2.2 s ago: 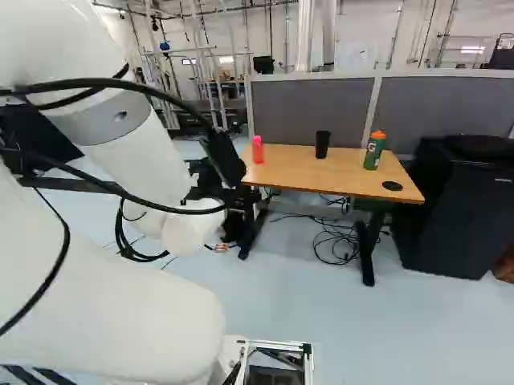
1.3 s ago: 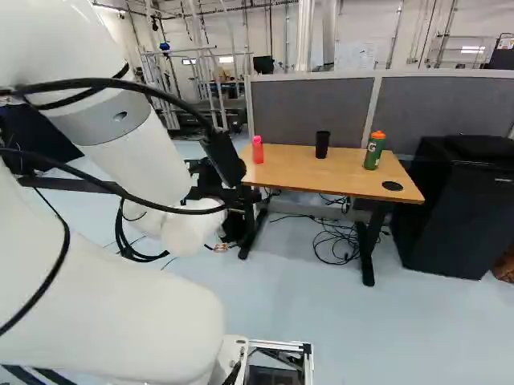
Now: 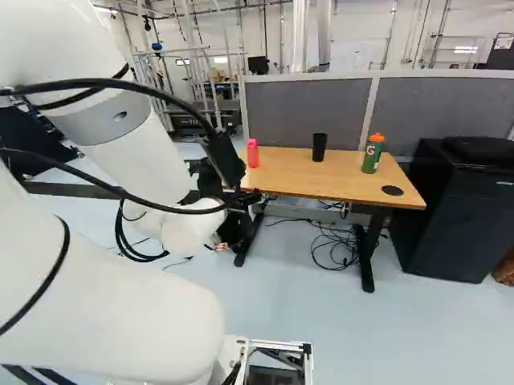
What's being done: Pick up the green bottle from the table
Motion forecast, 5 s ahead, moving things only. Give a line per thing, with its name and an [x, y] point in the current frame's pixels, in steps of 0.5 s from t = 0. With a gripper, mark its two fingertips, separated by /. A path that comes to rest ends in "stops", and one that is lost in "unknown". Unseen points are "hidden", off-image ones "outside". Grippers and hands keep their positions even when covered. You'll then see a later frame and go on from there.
green bottle with orange cap: [373, 153] [352, 152] [333, 151] [317, 150] [300, 149] [280, 148] [266, 151] [256, 156] [249, 161] [248, 168] [247, 175]

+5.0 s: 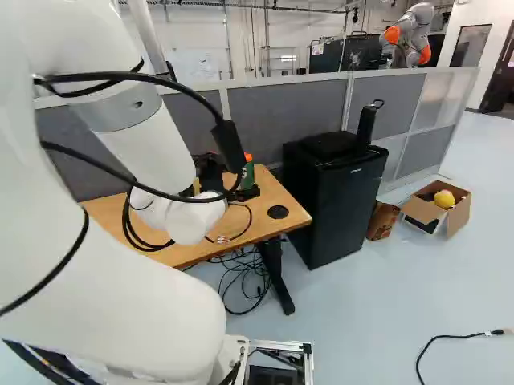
green bottle with orange cap: [247, 175] [247, 175] [247, 175] [247, 175] [247, 175] [245, 174] [242, 170] [238, 171] [235, 173] [233, 176] [232, 180]
black two-finger gripper: [258, 188]/[226, 183] [257, 181]/[227, 176] [258, 174]/[231, 169] [258, 173]/[233, 168] [258, 172]/[236, 167] [257, 170]/[236, 166] [252, 166]/[233, 164] [248, 167]/[230, 164] [245, 169]/[226, 167] [244, 172]/[224, 170] [244, 176]/[223, 174]

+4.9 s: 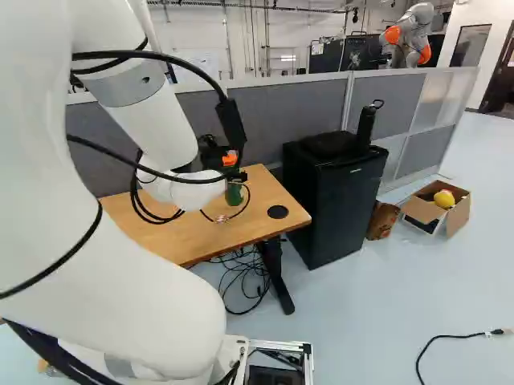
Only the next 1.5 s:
green bottle with orange cap: [232, 179] [233, 185] [234, 190] [235, 196]
black two-finger gripper: [243, 175]/[223, 172] [245, 181]/[223, 179] [246, 186]/[224, 184] [247, 192]/[224, 188]

